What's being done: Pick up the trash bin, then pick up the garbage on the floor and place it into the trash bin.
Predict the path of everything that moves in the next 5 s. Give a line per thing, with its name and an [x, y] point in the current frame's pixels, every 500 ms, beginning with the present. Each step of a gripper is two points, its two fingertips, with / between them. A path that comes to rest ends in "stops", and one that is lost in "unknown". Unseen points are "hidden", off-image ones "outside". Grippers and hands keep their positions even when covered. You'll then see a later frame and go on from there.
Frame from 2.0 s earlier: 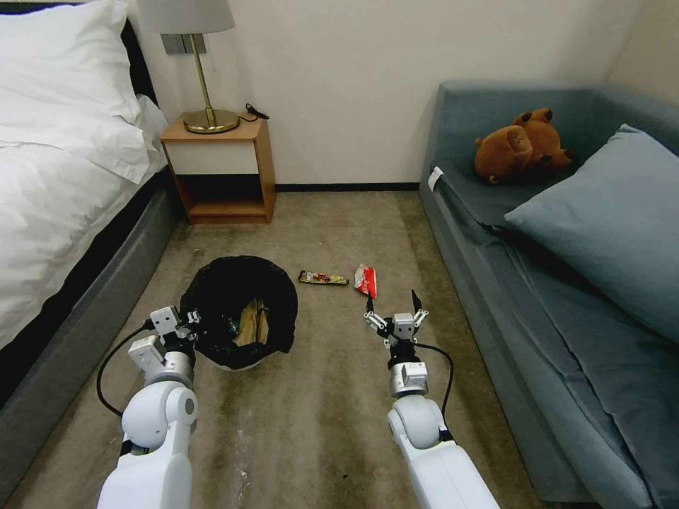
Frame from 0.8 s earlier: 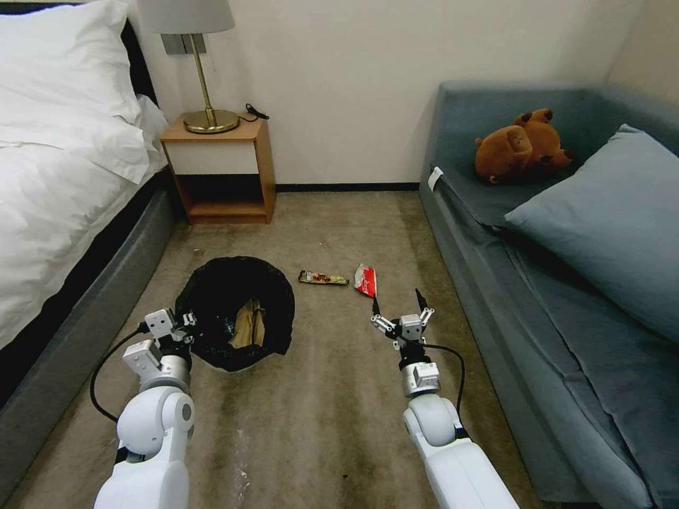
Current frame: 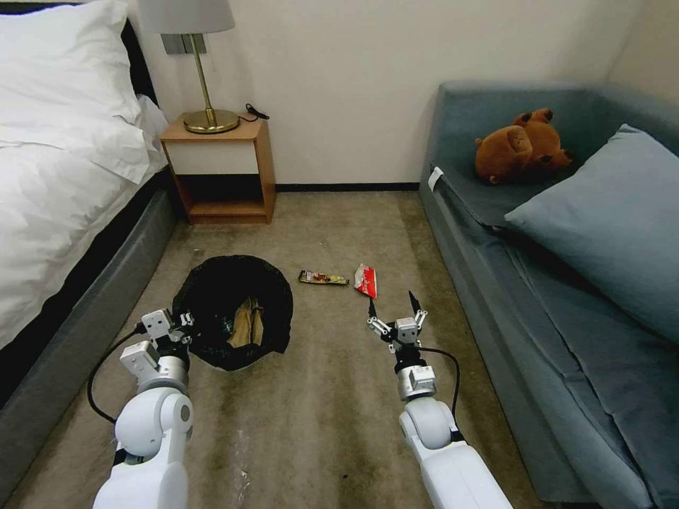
trash bin with black liner: [232, 313] [231, 314] [229, 315] [230, 315] [229, 316] [228, 317] [226, 318] [223, 320] [224, 322] [224, 324] [223, 328]
red and white wrapper: [366, 281] [367, 291] [367, 300] [369, 315] [372, 333] [375, 351] [377, 372] [379, 391] [381, 403] [382, 407] hidden
yellow and brown snack wrapper: [324, 279] [323, 288] [323, 297] [323, 312] [323, 328] [323, 344] [322, 365] [322, 383] [322, 396] stops
robot's left gripper: [183, 306]/[185, 305] [183, 307]/[185, 306] [180, 308]/[182, 307] [181, 309]/[183, 308] [181, 310]/[183, 309] [179, 311]/[181, 310] [176, 313]/[178, 312] [174, 313]/[176, 312] [174, 313]/[176, 312] [177, 319]/[179, 318] [175, 324]/[177, 323]
robot's right gripper: [409, 295]/[371, 300] [410, 294]/[372, 299] [410, 296]/[370, 302] [410, 297]/[370, 303] [409, 297]/[369, 304] [403, 300]/[363, 307] [399, 305]/[360, 313] [400, 302]/[360, 311] [398, 300]/[358, 310] [386, 302]/[348, 315] [375, 356]/[338, 363]

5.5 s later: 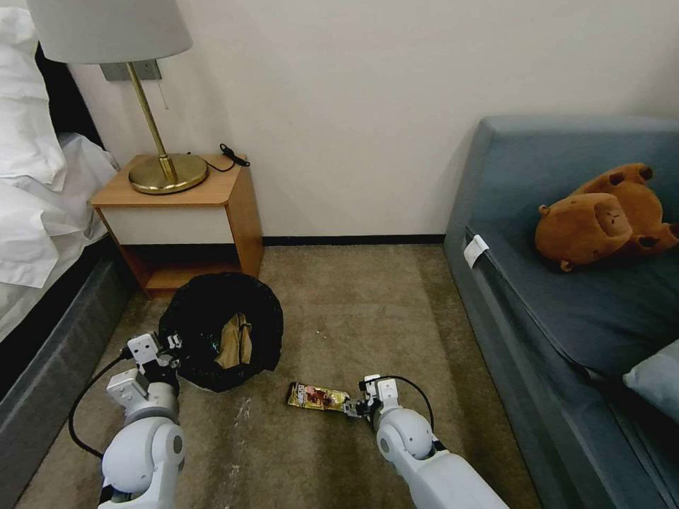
trash bin with black liner: [222, 332] [221, 333] [220, 332] [221, 333] [222, 334] [223, 334] [226, 330] [229, 326] stops
red and white wrapper: hidden [382, 407] [380, 406] [377, 404] [377, 368] [359, 333] [315, 311] [271, 290] [236, 282] hidden [237, 336]
robot's left gripper: [170, 328]/[173, 327] [170, 329]/[172, 328] [168, 329]/[170, 328] [171, 327]/[173, 326] [170, 329]/[173, 328] [173, 327]/[175, 326] [176, 327]/[178, 326] [179, 322]/[181, 321] [184, 319]/[187, 318] stops
robot's right gripper: [381, 393]/[345, 399] [385, 398]/[351, 404] [380, 406]/[362, 409] [374, 403]/[373, 403] [375, 392]/[374, 392] [370, 320]/[370, 320] [333, 296]/[333, 296] [266, 289]/[266, 289] [229, 284]/[229, 284] [228, 293]/[213, 302] [254, 274]/[216, 295]

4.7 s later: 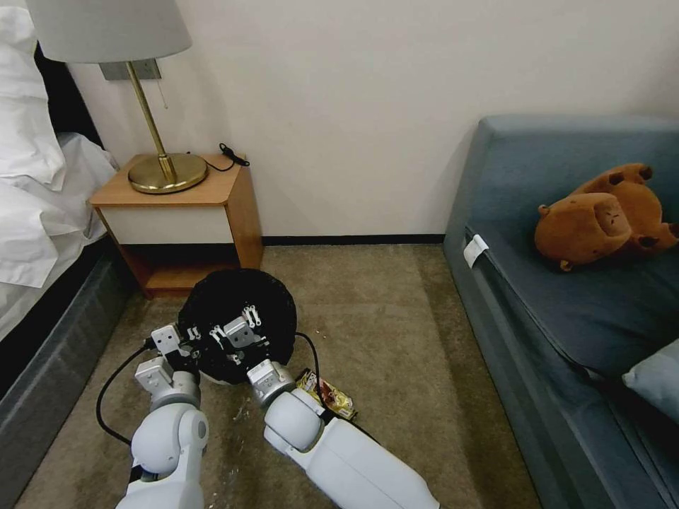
trash bin with black liner: [237, 326] [230, 326] [227, 322] [226, 326] [225, 329] [224, 331] [222, 330] [221, 329] [221, 329] [224, 329] [227, 329]
yellow and brown snack wrapper: [325, 394] [325, 394] [325, 394] [325, 394] [325, 394] [325, 392] [327, 387] [329, 377] [331, 338] [311, 278] [285, 214]
robot's left gripper: [188, 320]/[190, 319] [180, 319]/[183, 319] [177, 316]/[179, 315] [175, 320]/[177, 319] [175, 324]/[177, 323] [174, 327]/[176, 326] [172, 326]/[174, 325] [171, 325]/[173, 324] [170, 324]/[173, 323] [175, 322]/[177, 321] [177, 323]/[179, 323]
robot's right gripper: [235, 296]/[209, 311] [296, 230]/[256, 251] [329, 278]/[299, 301] [328, 359]/[305, 388] [340, 378]/[317, 405] [344, 386]/[322, 415] [341, 387]/[330, 400] [337, 389]/[337, 389] [336, 359]/[336, 359] [330, 271]/[330, 271] [289, 238]/[289, 239]

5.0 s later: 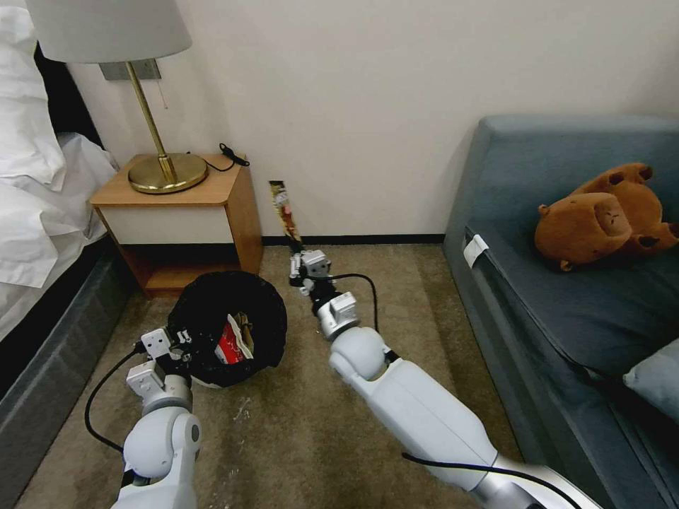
trash bin with black liner: [227, 329] [228, 327] [231, 325] [231, 324] [229, 324] [228, 325] [228, 326] [229, 326] [221, 324] [207, 321] [198, 324]
red and white wrapper: [233, 339] [234, 338] [236, 337] hidden hidden [235, 334] [234, 336] [236, 335] [228, 331] [213, 323] [207, 325]
yellow and brown snack wrapper: [285, 214] [234, 240] [216, 269] [219, 291] [224, 310] [229, 334] [229, 338] [230, 338] hidden hidden hidden
robot's left gripper: [177, 323]/[179, 323] [177, 322]/[179, 322] [181, 319]/[183, 319] [181, 318]/[183, 317] [179, 320]/[181, 319] [179, 320]/[182, 320] [176, 320]/[178, 319] [177, 321]/[179, 320] [180, 321]/[182, 320] [157, 331]/[158, 329] [150, 339]/[151, 338]
robot's right gripper: [289, 238]/[289, 239] [238, 263]/[238, 263] [219, 293]/[218, 293] [223, 308]/[223, 308] [229, 307]/[214, 315] [239, 293]/[201, 314] [303, 220]/[256, 235] [416, 265]/[374, 268] [428, 289]/[386, 290] [428, 300]/[387, 300] [428, 309]/[386, 310]

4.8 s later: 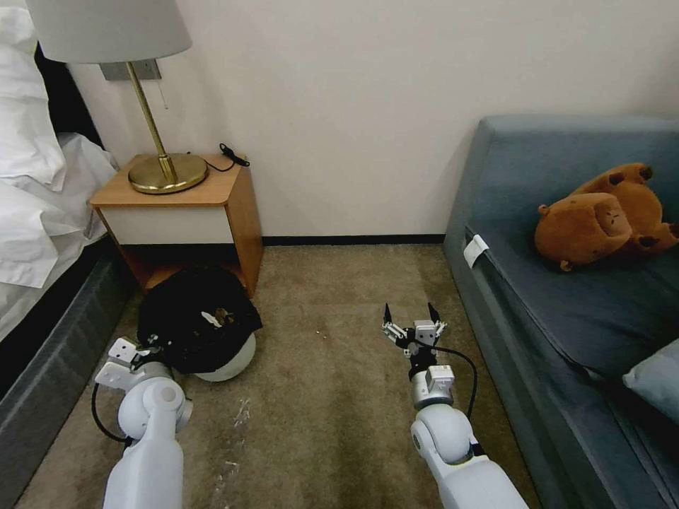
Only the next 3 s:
trash bin with black liner: [199, 322] [196, 325] [194, 330] [191, 332] stops
robot's left gripper: [153, 337]/[154, 335] [148, 339]/[149, 338] [147, 344]/[157, 330] [123, 341]/[153, 311] [137, 295]/[185, 283] [178, 313]/[224, 310] [180, 310]/[225, 308]

